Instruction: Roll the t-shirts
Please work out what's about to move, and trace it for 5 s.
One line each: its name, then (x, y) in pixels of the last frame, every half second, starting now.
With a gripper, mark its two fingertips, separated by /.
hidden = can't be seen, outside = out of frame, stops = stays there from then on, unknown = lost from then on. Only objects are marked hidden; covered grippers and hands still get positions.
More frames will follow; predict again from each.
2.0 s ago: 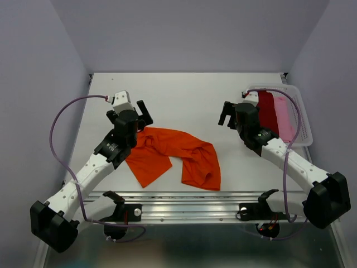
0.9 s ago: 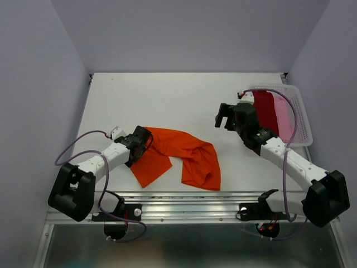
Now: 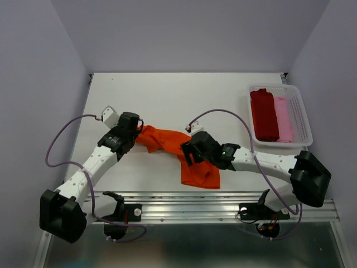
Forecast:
orange t-shirt: (181, 154) (181, 154) (168, 142) (143, 97) (156, 104) (181, 113) (192, 118) (193, 120) (193, 120) (192, 122) (190, 123)
robot's left gripper: (131, 131)/(131, 131) (132, 132)/(132, 132) (104, 106)/(104, 106) (86, 50)/(86, 50) (132, 50)/(132, 50) (174, 68)/(191, 66) (136, 115)/(153, 110) (138, 152)/(149, 145) (143, 150)/(150, 145) (141, 143)/(141, 143) (123, 133)/(123, 133)
robot's right gripper: (186, 156)/(199, 149) (187, 162)/(189, 160) (180, 111)/(180, 111) (205, 65)/(205, 65) (220, 108)/(220, 108) (227, 130)/(227, 130) (220, 141)/(235, 144) (223, 138)/(240, 141) (223, 138)/(240, 142) (221, 145)/(236, 149) (217, 154)/(232, 156)

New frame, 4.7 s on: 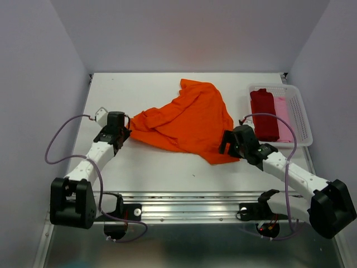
orange t-shirt: (191, 123) (189, 123) (187, 124) (187, 124) (186, 123) (186, 119) (185, 119) (187, 124) (187, 126) (187, 128) (187, 129)
robot's left gripper: (126, 133)/(126, 133) (122, 133)/(122, 133) (118, 133)/(118, 133) (117, 133)/(117, 133) (118, 133)/(118, 133) (117, 122)/(117, 122) (114, 117)/(114, 117) (115, 123)/(115, 123) stops
robot's right gripper: (220, 148)/(235, 151) (217, 156)/(232, 158) (219, 159)/(230, 162) (220, 155)/(234, 160) (226, 160)/(226, 160) (232, 119)/(232, 119) (231, 134)/(231, 134) (222, 160)/(232, 163) (217, 169)/(226, 171) (214, 172)/(214, 172) (208, 174)/(222, 177)

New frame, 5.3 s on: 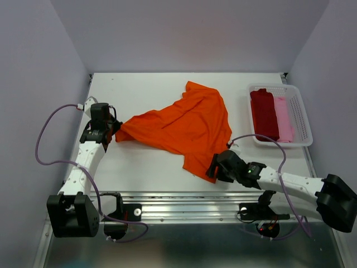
orange t-shirt: (187, 129) (187, 129) (180, 114) (175, 106) (177, 104) (190, 135) (183, 154) (179, 145) (176, 136) (176, 134) (177, 138)
robot's left gripper: (116, 123)/(116, 123) (116, 123)/(116, 123) (115, 108)/(115, 108) (110, 84)/(110, 84) (83, 71)/(83, 71) (84, 80)/(84, 80) (116, 112)/(116, 112) (113, 114)/(113, 114) (107, 113)/(107, 113) (107, 111)/(107, 111) (108, 119)/(108, 119)
robot's right gripper: (206, 173)/(217, 176) (211, 174)/(211, 174) (227, 106)/(227, 106) (229, 81)/(229, 81) (289, 47)/(289, 47) (293, 51)/(293, 51) (221, 79)/(221, 79) (205, 79)/(205, 79) (203, 68)/(203, 68) (204, 85)/(204, 85) (215, 87)/(215, 87)

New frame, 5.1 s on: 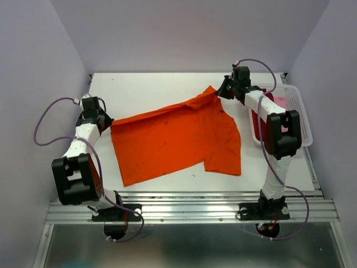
robot's left gripper: (109, 123)/(109, 123) (109, 127)/(109, 127) (111, 136)/(111, 136) (105, 134)/(114, 127) (123, 134)/(129, 129) stops
robot's right gripper: (216, 93)/(216, 93) (219, 101)/(219, 101) (222, 109)/(222, 109) (218, 110)/(226, 112) (210, 128)/(218, 132) (208, 124)/(214, 127) (211, 122)/(213, 122) (217, 121)/(221, 123) (219, 120)/(223, 123) (221, 122)/(221, 122) (223, 120)/(223, 120)

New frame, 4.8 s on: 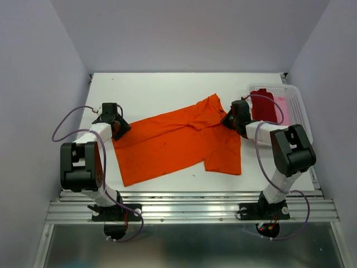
orange t-shirt: (179, 141) (179, 141) (179, 141) (180, 142) (180, 142) (180, 142) (181, 138) (181, 133) stops
robot's left gripper: (122, 135)/(128, 130) (122, 136)/(128, 130) (122, 136)/(128, 130) (122, 136)/(128, 130) (122, 136)/(129, 131) (128, 134)/(132, 131) (131, 135)/(135, 132) (131, 119)/(136, 116) (117, 132)/(124, 127) (120, 166)/(126, 159) (122, 168)/(128, 162)
robot's right gripper: (222, 120)/(222, 120) (224, 123)/(224, 123) (226, 117)/(226, 117) (228, 125)/(228, 125) (227, 133)/(231, 136) (222, 113)/(222, 113) (219, 114)/(219, 114) (220, 106)/(220, 106) (217, 101)/(225, 103) (217, 120)/(226, 123) (216, 122)/(225, 124)

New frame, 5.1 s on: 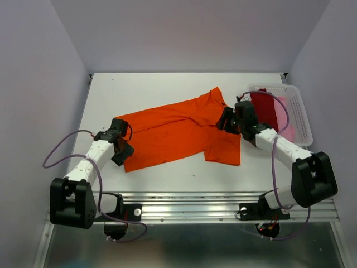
orange t-shirt: (180, 130) (180, 130) (181, 126) (180, 117) (180, 117) (180, 117) (180, 117) (180, 117) (180, 117) (180, 118) (181, 120)
robot's left gripper: (123, 162)/(129, 155) (124, 128)/(131, 123) (128, 123)/(134, 119) (125, 116)/(134, 110) (117, 155)/(126, 148) (122, 157)/(128, 151) (126, 150)/(126, 150) stops
robot's right gripper: (216, 124)/(225, 126) (208, 113)/(216, 115) (209, 105)/(215, 107) (208, 99)/(215, 102) (212, 117)/(221, 120) (215, 127)/(224, 129) (225, 139)/(234, 143) (233, 152)/(240, 157) (232, 148)/(234, 150) (234, 147)/(234, 147) (238, 145)/(238, 145)

